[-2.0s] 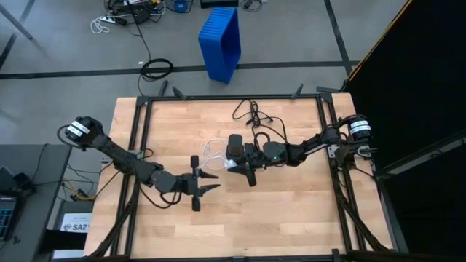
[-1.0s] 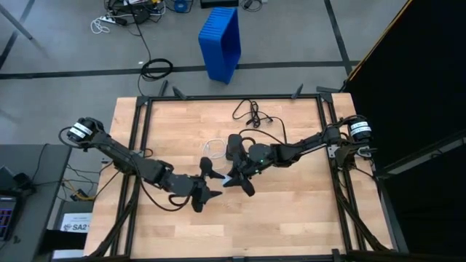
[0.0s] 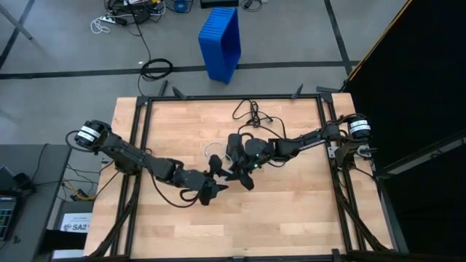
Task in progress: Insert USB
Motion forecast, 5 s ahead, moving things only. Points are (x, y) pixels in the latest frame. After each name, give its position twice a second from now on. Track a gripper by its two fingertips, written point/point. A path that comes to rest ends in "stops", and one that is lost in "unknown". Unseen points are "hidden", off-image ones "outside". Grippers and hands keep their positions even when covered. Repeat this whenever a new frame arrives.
white USB charger: (226, 175) (226, 176) (226, 178) (225, 179) (219, 173) (211, 165) (206, 158) (204, 153) (205, 153) (206, 155) (206, 157)
robot's left gripper: (232, 175)/(228, 186) (232, 171)/(228, 181) (233, 175)/(229, 183) (232, 177)/(229, 183) (218, 171)/(217, 178) (211, 160)/(212, 168) (205, 157)/(206, 164) (205, 150)/(207, 156) stops
robot's right gripper: (225, 179)/(225, 176) (226, 179)/(226, 177) (227, 181)/(226, 179) (227, 184)/(226, 180) (228, 181)/(225, 173) (227, 159)/(227, 148) (232, 145)/(235, 133) (236, 149)/(238, 137) (236, 150)/(238, 135) (233, 157)/(235, 142) (231, 155)/(232, 146)

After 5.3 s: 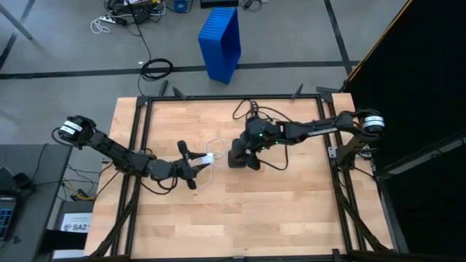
white USB charger: (207, 159) (210, 165) (212, 172) (215, 176) (217, 175) (219, 176) (220, 179) (219, 181) (217, 181) (218, 175) (223, 166)
black power strip: (237, 154) (235, 163) (232, 172) (230, 178) (231, 178) (232, 177) (232, 180) (232, 182) (230, 180) (231, 175) (236, 167)
robot's left gripper: (208, 156)/(209, 162) (213, 165)/(213, 171) (214, 173)/(214, 179) (215, 174)/(214, 179) (218, 175)/(218, 180) (221, 171)/(221, 176) (223, 176)/(222, 182) (224, 180)/(224, 186) (227, 177)/(226, 184) (224, 170)/(225, 179) (215, 163)/(218, 172)
robot's right gripper: (235, 158)/(235, 148) (232, 175)/(229, 165) (229, 181)/(226, 172) (229, 183)/(226, 173) (230, 184)/(227, 174) (228, 177)/(226, 167) (230, 185)/(226, 175) (232, 189)/(227, 180) (229, 185)/(225, 175) (226, 178)/(224, 168) (235, 171)/(234, 160)

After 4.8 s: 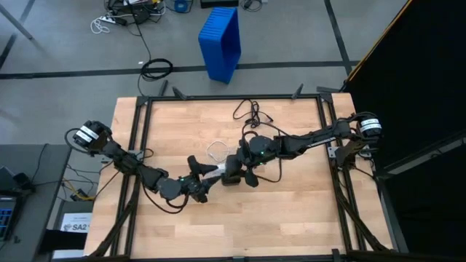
white USB charger: (220, 169) (229, 161) (228, 161) (224, 157) (224, 158) (224, 159) (224, 160) (224, 163) (225, 164) (231, 177) (233, 169)
black power strip: (232, 170) (242, 163) (240, 164) (235, 161) (234, 162) (233, 163) (234, 164) (235, 166) (235, 167) (243, 178) (246, 170)
white USB cable: (217, 156) (218, 162) (215, 164) (212, 165) (210, 166) (209, 166) (210, 166) (212, 166) (210, 168) (205, 158) (201, 131)
robot's left gripper: (219, 166)/(221, 175) (206, 156)/(210, 166) (203, 163)/(205, 173) (210, 167)/(211, 177) (214, 160)/(215, 170) (213, 161)/(213, 170) (215, 159)/(215, 166) (211, 160)/(210, 169) (211, 162)/(210, 163) (195, 117)/(195, 118) (175, 99)/(175, 99)
robot's right gripper: (230, 175)/(228, 164) (239, 169)/(238, 157) (238, 169)/(236, 158) (235, 166)/(234, 154) (234, 163)/(232, 151) (234, 166)/(232, 154) (235, 170)/(232, 157) (236, 171)/(233, 158) (236, 172)/(233, 159) (244, 186)/(240, 174) (244, 178)/(244, 167)

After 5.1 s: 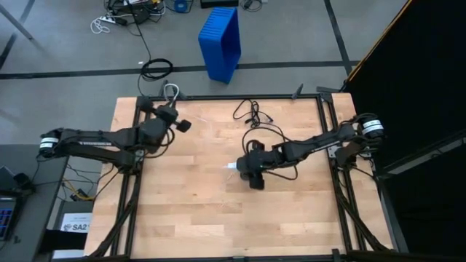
white USB charger: (233, 166) (238, 142) (240, 135) (241, 135) (240, 136) (238, 138) (230, 140) (229, 145) stops
black power strip: (246, 167) (248, 146) (250, 140) (250, 140) (250, 140) (249, 143) (242, 146) (240, 151) stops
white USB cable: (200, 124) (213, 119) (218, 142) (211, 148) (214, 140) (220, 138) (213, 135) (209, 138) (207, 139) stops
robot's left gripper: (175, 98)/(175, 98) (193, 108)/(193, 108) (198, 161)/(198, 161) (185, 177)/(185, 177) (176, 158)/(176, 159) (167, 133)/(166, 136) (179, 128)/(182, 134) (207, 158)/(210, 166) (218, 169)/(220, 177) (187, 130)/(193, 135) (190, 142)/(194, 148)
robot's right gripper: (243, 172)/(244, 162) (246, 152)/(249, 142) (248, 146)/(252, 136) (249, 146)/(253, 136) (248, 147)/(252, 137) (246, 148)/(250, 139) (238, 151)/(242, 142) (237, 157)/(239, 148) (232, 156)/(234, 147) (236, 166)/(237, 155) (240, 156)/(243, 146)

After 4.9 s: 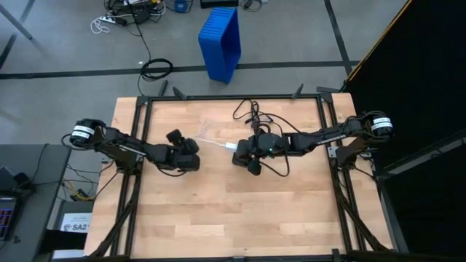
white USB charger: (232, 147) (234, 146) (234, 149) (234, 156) stops
black power strip: (242, 153) (245, 152) (246, 155) (246, 161) stops
robot's left gripper: (190, 140)/(194, 146) (184, 145)/(188, 151) (202, 159)/(203, 167) (206, 160)/(206, 169) (206, 161)/(207, 169) (208, 164)/(209, 172) (208, 164)/(209, 172) (206, 155)/(208, 164) (206, 155)/(208, 163) (208, 153)/(210, 161) (221, 150)/(224, 163)
robot's right gripper: (239, 157)/(241, 147) (244, 156)/(246, 147) (243, 157)/(245, 148) (242, 166)/(242, 155) (246, 167)/(246, 157) (243, 168)/(244, 153) (247, 166)/(247, 151) (262, 164)/(262, 149) (273, 162)/(273, 146) (267, 163)/(267, 148) (251, 167)/(252, 152)

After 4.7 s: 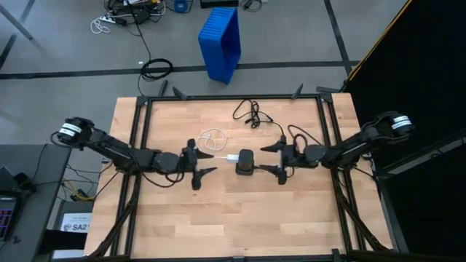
black power strip: (245, 162) (244, 162) (244, 162) (244, 161) (244, 160) (245, 159) (248, 158) (248, 157) (247, 156) (248, 155) (249, 153)
robot's left gripper: (215, 157)/(217, 167) (222, 145)/(225, 158) (230, 147)/(231, 159) (236, 153)/(236, 165) (236, 153)/(236, 162) (235, 154)/(235, 159) (239, 153)/(239, 156) (239, 153)/(239, 157) (237, 153)/(238, 156) (236, 153)/(236, 156) (227, 152)/(227, 155)
robot's right gripper: (259, 165)/(260, 150) (250, 164)/(251, 150) (248, 167)/(247, 153) (248, 163)/(248, 149) (248, 163)/(248, 149) (248, 162)/(247, 148) (247, 162)/(247, 148) (247, 160)/(247, 148) (241, 159)/(241, 148) (243, 158)/(243, 148) (246, 155)/(246, 145)

